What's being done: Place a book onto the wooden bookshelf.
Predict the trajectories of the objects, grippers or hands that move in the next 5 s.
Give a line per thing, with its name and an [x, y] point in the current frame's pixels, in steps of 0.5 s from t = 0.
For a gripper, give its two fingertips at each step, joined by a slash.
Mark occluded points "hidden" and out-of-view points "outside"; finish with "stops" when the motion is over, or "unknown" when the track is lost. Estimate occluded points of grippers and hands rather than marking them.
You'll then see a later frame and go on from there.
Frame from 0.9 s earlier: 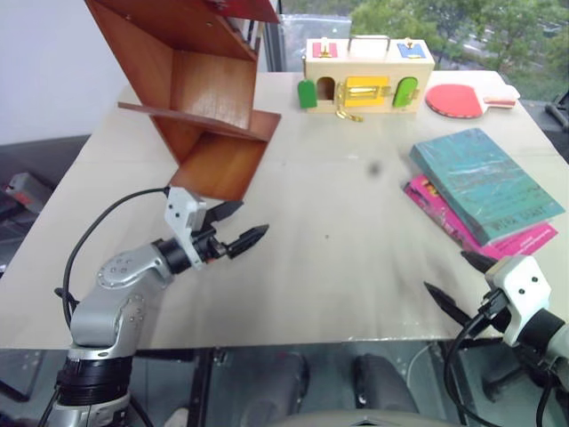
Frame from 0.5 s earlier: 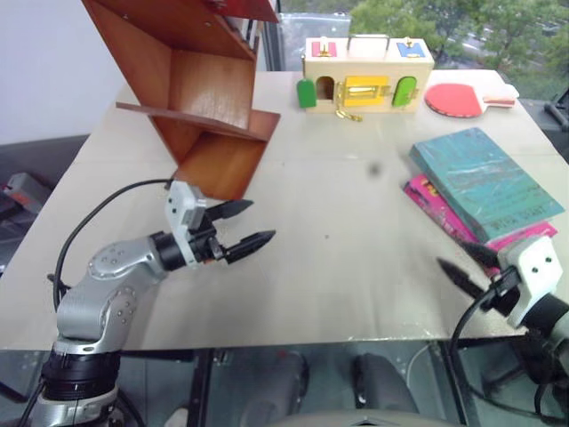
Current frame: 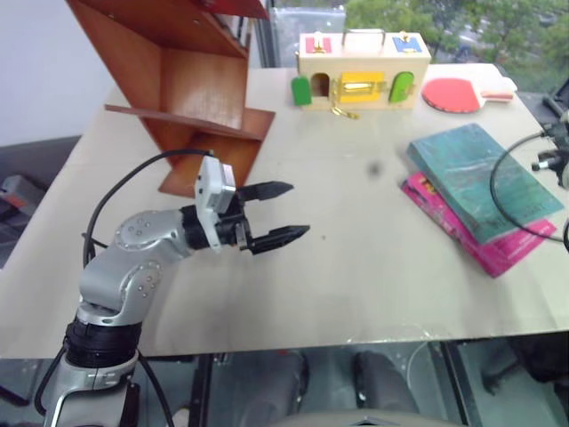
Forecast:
teal book: [483, 182] [476, 177] [446, 184] [423, 195] [429, 197] [426, 196] [413, 195] [418, 197] stops
pink book: [480, 212] [475, 209] [453, 212] [439, 220] [445, 222] [441, 223] [430, 226] [434, 228] stops
left gripper: [294, 187]/[310, 227] [301, 189]/[319, 230] [300, 194]/[317, 238] [301, 189]/[316, 233] [302, 193]/[316, 236] [304, 193]/[317, 236] [301, 197]/[314, 237] [307, 197]/[320, 227] [359, 198]/[352, 221] [395, 200]/[377, 218] [396, 200]/[382, 215]
right gripper: outside [514, 167]/[519, 165] [488, 170]/[493, 167] [462, 177]/[468, 173] [511, 188]/[517, 185] [491, 203]/[497, 201] [477, 192]/[488, 186] [429, 194]/[462, 171] [429, 240]/[471, 208] [425, 258]/[476, 224] [421, 253]/[471, 224]

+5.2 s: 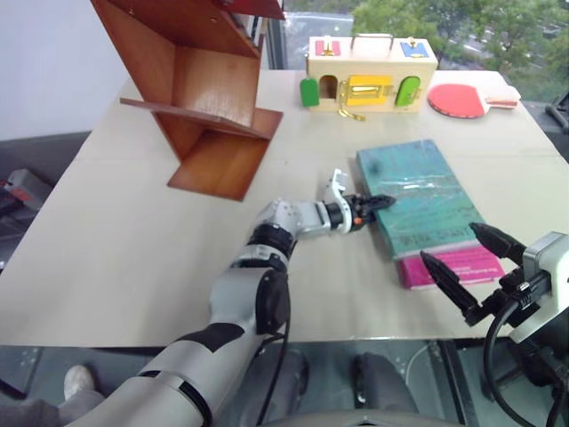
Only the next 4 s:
teal book: [421, 197] [414, 166] [377, 124] [250, 89] [187, 98] [176, 104] [180, 101] [183, 101] [188, 101]
pink book: [438, 230] [438, 230] [437, 229] [433, 228] [429, 227] [427, 226] [431, 227] [436, 228] [439, 230]
left gripper: [397, 199]/[384, 213] [378, 180]/[371, 188] [336, 144]/[331, 149] [224, 81]/[221, 91] [200, 86]/[200, 109] [213, 85]/[219, 147] [293, 157]/[308, 213] [287, 208]/[306, 244] [269, 226]/[287, 260]
right gripper: [420, 251]/[469, 223] [434, 245]/[481, 216] [445, 236]/[490, 204] [443, 213]/[484, 177] [406, 187]/[443, 141] [399, 179]/[432, 127] [400, 189]/[434, 141] [427, 235]/[464, 194] [466, 292]/[502, 261]

